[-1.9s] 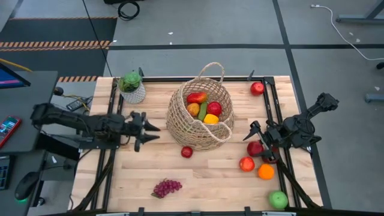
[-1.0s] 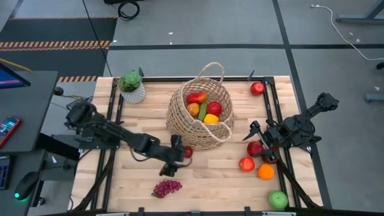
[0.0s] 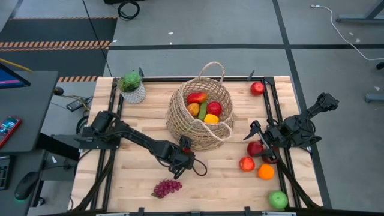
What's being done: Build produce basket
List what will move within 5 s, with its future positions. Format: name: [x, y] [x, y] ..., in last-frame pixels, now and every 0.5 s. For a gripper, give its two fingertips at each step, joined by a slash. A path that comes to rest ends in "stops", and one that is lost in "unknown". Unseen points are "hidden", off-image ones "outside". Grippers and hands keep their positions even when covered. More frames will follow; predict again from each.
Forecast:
small red-yellow apple: [187, 152] [185, 151] [182, 139] [181, 129] [183, 121] [185, 114] [188, 102] [189, 87] [188, 78] [190, 75] [203, 79]
robot's left gripper: [190, 148]/[185, 160] [186, 149]/[183, 160] [186, 144]/[183, 156] [184, 120]/[181, 132] [187, 120]/[180, 123] [190, 117]/[181, 115] [191, 98]/[190, 109] [189, 80]/[193, 95] [186, 71]/[190, 77] [186, 70]/[190, 74] [203, 74]/[207, 84]

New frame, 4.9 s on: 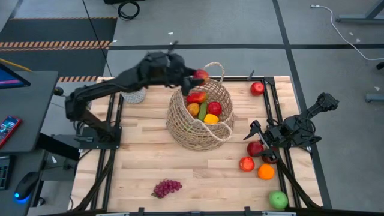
small red-yellow apple: [200, 77] [214, 85] [214, 101] [213, 108] [211, 108] [210, 108] [208, 109] [205, 110] stops
robot's left gripper: [198, 72]/[203, 80] [213, 78]/[216, 91] [215, 96]/[209, 104] [212, 97]/[207, 107] [213, 93]/[209, 104] [214, 94]/[212, 106] [216, 96]/[213, 110] [215, 87]/[213, 102] [194, 51]/[202, 70] [164, 55]/[173, 74] [147, 71]/[156, 86]

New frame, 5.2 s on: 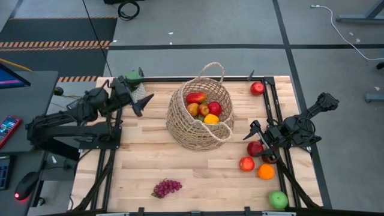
robot's left gripper: [146, 80]/[154, 94] [155, 103]/[159, 118] [154, 108]/[158, 122] stops
robot's right gripper: [252, 155]/[243, 140] [252, 155]/[243, 140] [252, 155]/[243, 140] [252, 155]/[243, 140] [252, 155]/[243, 140] [259, 150]/[250, 133] [268, 129]/[266, 110] [266, 128]/[266, 109] [241, 138]/[240, 119] [245, 138]/[247, 123] [248, 148]/[248, 134]

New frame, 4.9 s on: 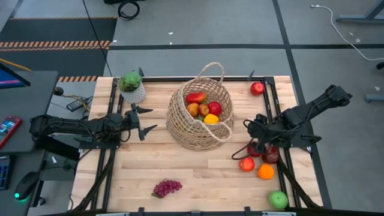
red pomegranate: [255, 149] [256, 149] [262, 146] [260, 147] [257, 149] [256, 150] [260, 149] [265, 148] stops
dark red apple: [270, 155] [270, 155] [270, 155] [270, 156] [270, 156] [270, 157] [271, 161] [271, 165] [271, 165] [271, 164] hidden
orange: [266, 172] [266, 172] [266, 172] [266, 172] [266, 172] [266, 173] [265, 177] [265, 181] stops
robot's right gripper: [247, 146]/[249, 131] [247, 150]/[249, 136] [250, 152]/[254, 139] [250, 154]/[256, 143] [250, 152]/[256, 141] [249, 150]/[255, 140] [253, 154]/[253, 141] [255, 153]/[257, 141] [246, 148]/[248, 135] [243, 162]/[243, 148] [236, 169]/[238, 155]

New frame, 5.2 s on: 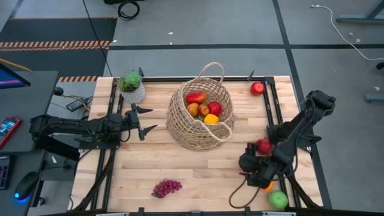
bright red-orange apple: [247, 164] [247, 164] [248, 164] [249, 161] [246, 153] [246, 143] [244, 122] [241, 95] [226, 92] [211, 96] [211, 96]
robot's right gripper: [240, 173]/[240, 158] [240, 171]/[242, 157] [241, 170]/[242, 157] [242, 168]/[243, 154] [239, 159]/[239, 144] [238, 156]/[238, 140] [236, 121]/[238, 107] [232, 92]/[236, 79] [218, 96]/[223, 80] [203, 107]/[203, 91] [204, 104]/[201, 92]

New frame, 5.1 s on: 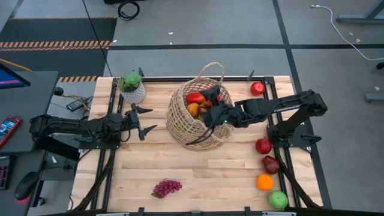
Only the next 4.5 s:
small red-yellow apple: [203, 110] [203, 110] [203, 111] [202, 112] [199, 115] [196, 121] stops
bright red-orange apple: [211, 95] [210, 97] [208, 99] [207, 102] [208, 103] [211, 105] [211, 107] stops
robot's right gripper: [204, 104]/[201, 92] [202, 107]/[201, 91] [198, 109]/[195, 95] [199, 112]/[196, 98] [202, 105]/[201, 88] [223, 87]/[230, 71] [239, 90]/[249, 80] [247, 118]/[256, 109] [253, 138]/[263, 129] [256, 148]/[263, 135]

